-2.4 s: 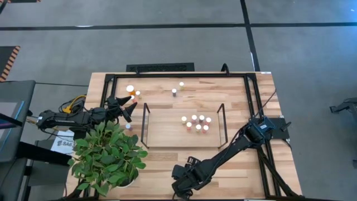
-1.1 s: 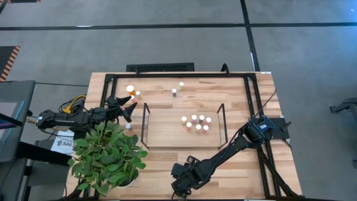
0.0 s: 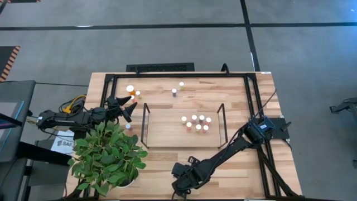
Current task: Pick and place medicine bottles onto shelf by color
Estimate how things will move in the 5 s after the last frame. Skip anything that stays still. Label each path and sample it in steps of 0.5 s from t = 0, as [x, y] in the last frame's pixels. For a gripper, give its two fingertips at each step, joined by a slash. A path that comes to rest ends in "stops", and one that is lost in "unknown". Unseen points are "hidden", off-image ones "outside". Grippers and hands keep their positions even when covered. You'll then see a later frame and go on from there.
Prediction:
robot's right gripper: [180, 180]/[182, 175] [183, 174]/[186, 168] [188, 157]/[192, 153] [200, 135]/[204, 131] [203, 133]/[208, 131] [197, 134]/[202, 132] [196, 137]/[200, 133] [198, 141]/[201, 137] [199, 143]/[202, 138] [201, 143]/[203, 136] [200, 141]/[204, 135]

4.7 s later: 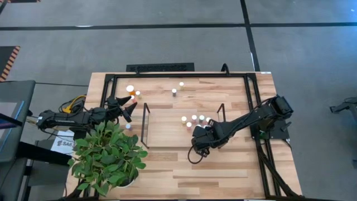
robot's right gripper: [200, 142]/[203, 135] [201, 140]/[205, 132] [201, 133]/[208, 125] [189, 114]/[199, 110] [184, 80]/[193, 84] [184, 81]/[193, 80] [178, 79]/[186, 76] [175, 84]/[183, 81] [175, 83]/[183, 80] [175, 86]/[183, 83] [176, 87]/[184, 84]

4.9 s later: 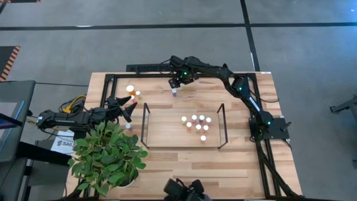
robot's right gripper: [176, 87]/[184, 84] [177, 86]/[182, 84] [177, 86]/[182, 84] [177, 87]/[183, 85] [177, 88]/[184, 86] [174, 86]/[180, 84] [174, 87]/[181, 85] [176, 87]/[180, 85] [177, 84]/[181, 82] [183, 84]/[188, 83] [184, 100]/[189, 99]

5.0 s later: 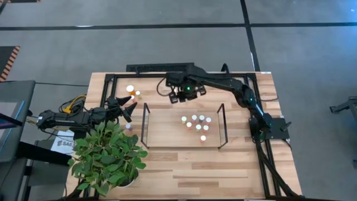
robot's right gripper: [184, 100]/[189, 99] [184, 120]/[189, 118] [187, 139]/[192, 137] stops

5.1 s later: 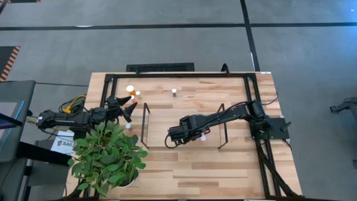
robot's right gripper: [187, 138]/[192, 136] [186, 136]/[195, 133] [182, 119]/[191, 115] [173, 93]/[181, 90] [168, 90]/[175, 88] [169, 90]/[177, 88] [169, 92]/[176, 91] [169, 92]/[177, 91] [170, 89]/[178, 89] stops

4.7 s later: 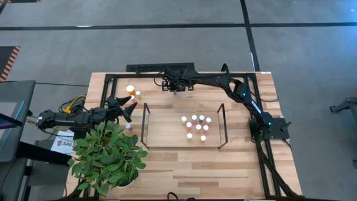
robot's right gripper: [171, 88]/[175, 89] [171, 88]/[176, 88] [172, 88]/[176, 88] [173, 101]/[177, 100] [171, 122]/[176, 119] [176, 133]/[181, 131] stops

